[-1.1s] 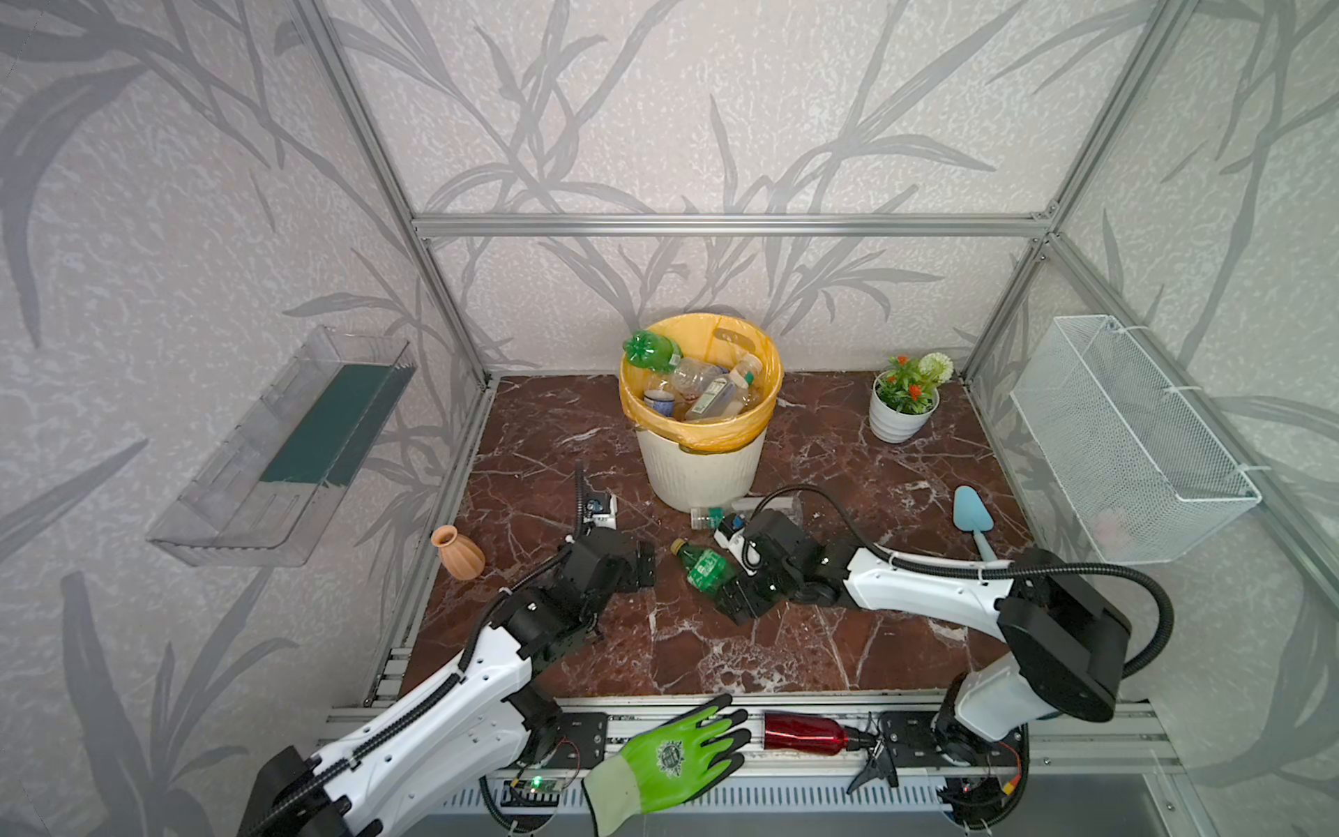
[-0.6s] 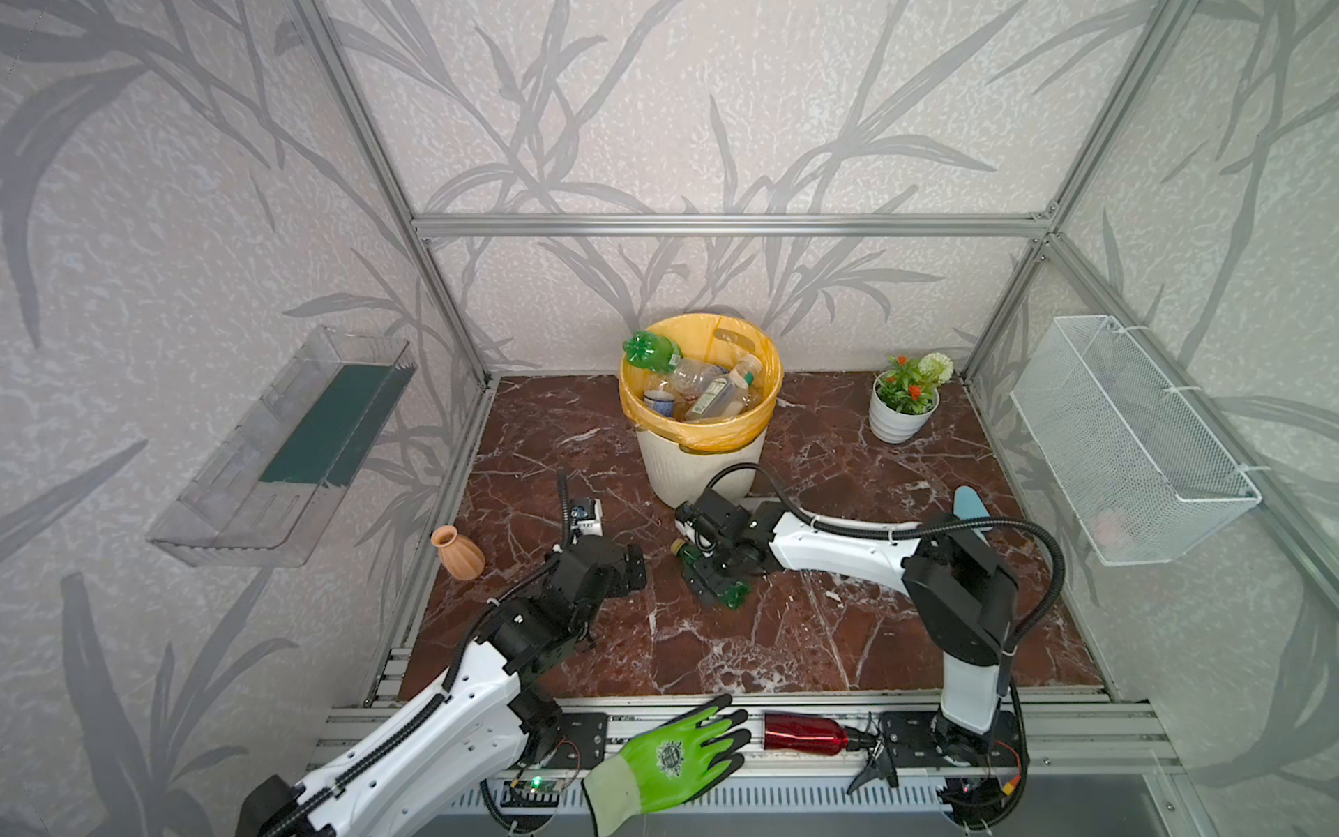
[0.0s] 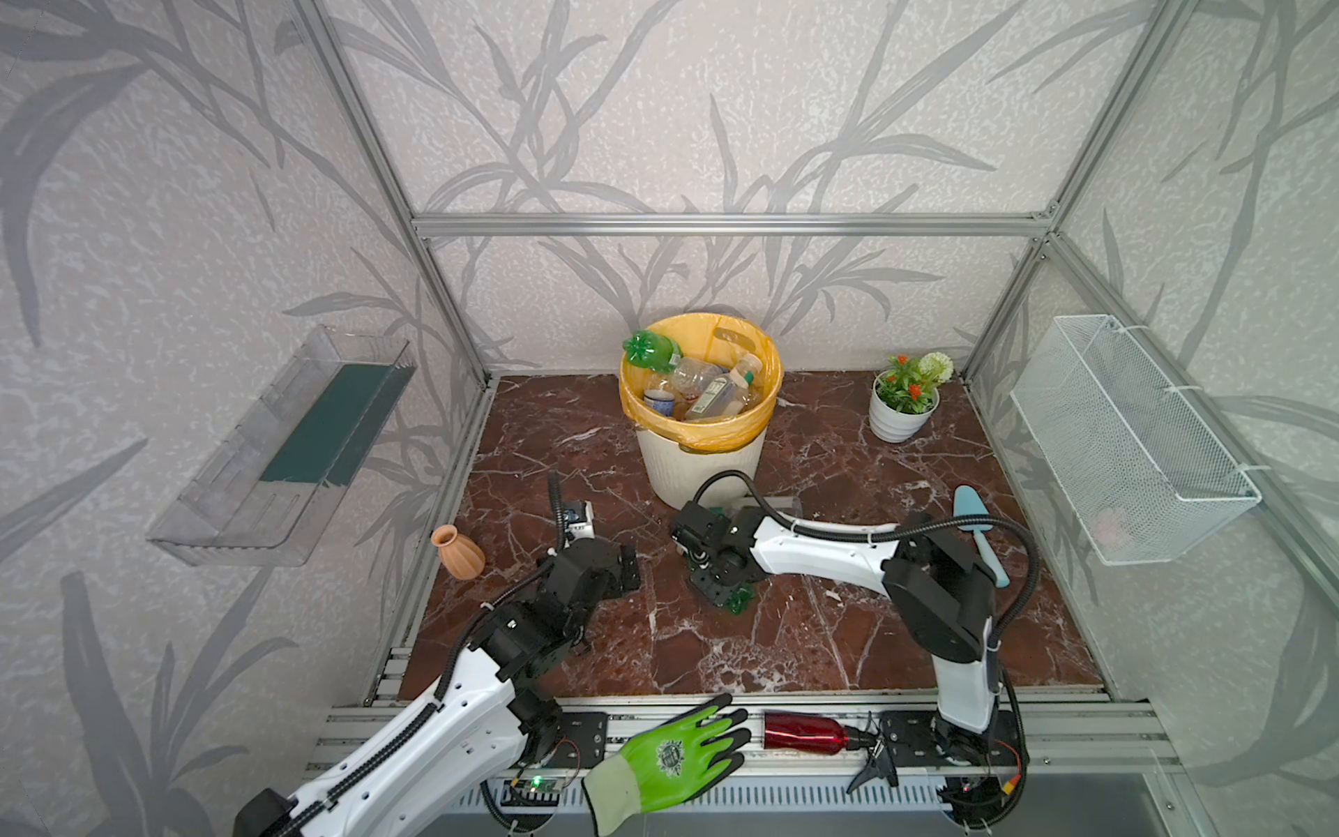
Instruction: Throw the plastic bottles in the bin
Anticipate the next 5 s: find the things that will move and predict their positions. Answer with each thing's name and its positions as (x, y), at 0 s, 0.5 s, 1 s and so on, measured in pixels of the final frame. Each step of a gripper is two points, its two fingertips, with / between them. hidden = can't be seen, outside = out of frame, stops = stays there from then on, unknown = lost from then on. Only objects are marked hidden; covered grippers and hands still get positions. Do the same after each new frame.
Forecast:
green plastic bottle: (722, 580) (709, 487) (697, 395) (682, 345) (706, 336) stops
clear plastic bottle: (749, 515) (749, 515) (749, 515) (749, 515) (749, 515) (749, 517) (749, 519) (766, 544) (755, 559) (743, 437) (665, 364)
robot's left gripper: (575, 551)/(630, 544) (568, 547)/(624, 539) (577, 540)/(632, 531) (578, 539)/(634, 534) (601, 534)/(655, 539) (708, 518)/(752, 556) (758, 504)/(789, 547) (751, 509)/(773, 544) (756, 541)/(769, 558) (725, 455)/(746, 472) (656, 369)/(689, 390)
robot's right gripper: (705, 592)/(726, 568) (776, 520)/(804, 496) (702, 366)/(756, 340) (801, 404)/(862, 384) (826, 486)/(878, 480) (851, 515)/(898, 523) (862, 523)/(907, 534) stops

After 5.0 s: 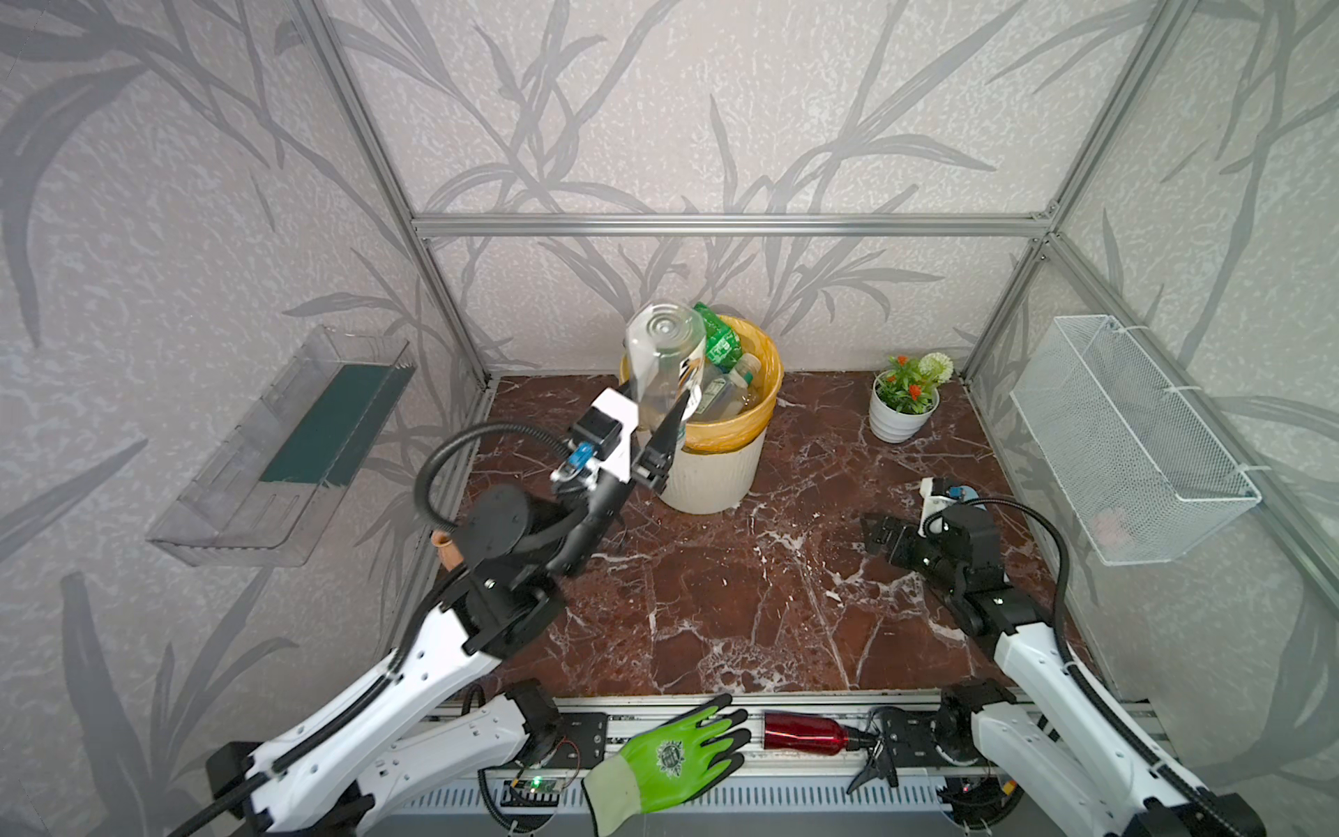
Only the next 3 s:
clear plastic bottle: (665, 364) (720, 384) (705, 389) stops
robot's left gripper: (655, 369)/(689, 390) (664, 329)/(726, 360) (632, 386)/(695, 409) (523, 523)/(584, 510) (479, 537)/(534, 510) (489, 514)/(541, 491) (515, 500)/(565, 488)
robot's right gripper: (863, 517)/(907, 529) (865, 518)/(909, 530) (864, 521)/(908, 532) (879, 509)/(930, 514) (877, 506)/(929, 503) (858, 497)/(907, 491) (862, 483)/(911, 479)

